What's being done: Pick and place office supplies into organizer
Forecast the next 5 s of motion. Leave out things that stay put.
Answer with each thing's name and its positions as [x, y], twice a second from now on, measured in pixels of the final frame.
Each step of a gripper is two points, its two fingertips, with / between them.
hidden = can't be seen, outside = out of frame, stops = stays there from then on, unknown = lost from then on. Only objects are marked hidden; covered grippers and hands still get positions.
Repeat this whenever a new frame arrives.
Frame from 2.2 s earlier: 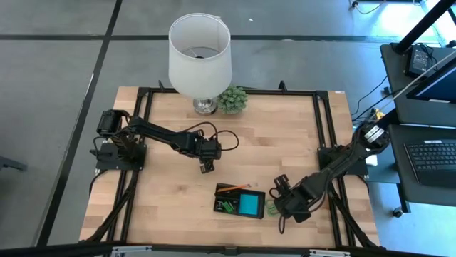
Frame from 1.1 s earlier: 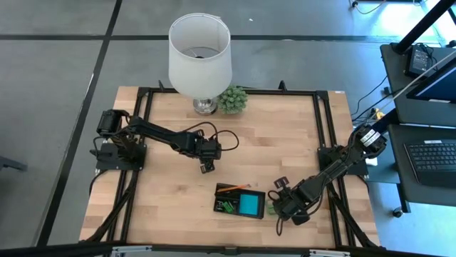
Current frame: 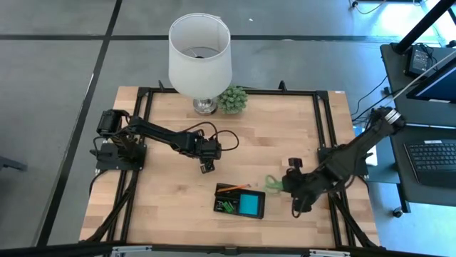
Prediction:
green scissors: [276, 187] [251, 181] [225, 186] [217, 189] [218, 189] [220, 188] stops
robot's left gripper: [209, 149]/[211, 155] [209, 150]/[210, 155] [196, 152]/[197, 158] [182, 155]/[183, 161] [181, 158]/[182, 163] [181, 158]/[183, 163] [181, 158]/[183, 163] [181, 159]/[183, 164] [197, 154]/[198, 157] [189, 144]/[190, 147] [178, 121]/[179, 123]
robot's right gripper: [284, 191]/[283, 184] [254, 186]/[254, 179] [226, 191]/[226, 184] [220, 195]/[220, 188] [223, 192]/[224, 186] [226, 192]/[227, 185] [226, 193]/[227, 184] [229, 191]/[229, 180] [258, 162]/[259, 152] [276, 150]/[276, 141] [294, 131]/[297, 123]

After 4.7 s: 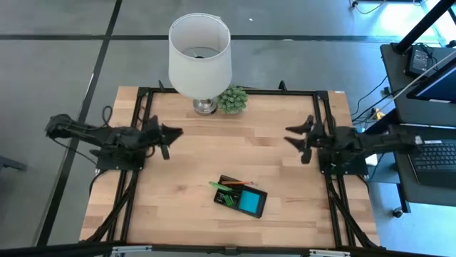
robot's left gripper: [184, 132]/[185, 135] [178, 121]/[179, 123] [177, 122]/[177, 123] [177, 124]/[177, 125] [177, 124]/[178, 125] [177, 124]/[178, 125] [177, 124]/[178, 125] [177, 124]/[178, 125] [177, 124]/[177, 125] [174, 118]/[175, 119] [162, 105]/[163, 105]
robot's right gripper: [283, 139]/[285, 130] [293, 132]/[296, 124] [292, 133]/[294, 125] [287, 134]/[289, 126] stops

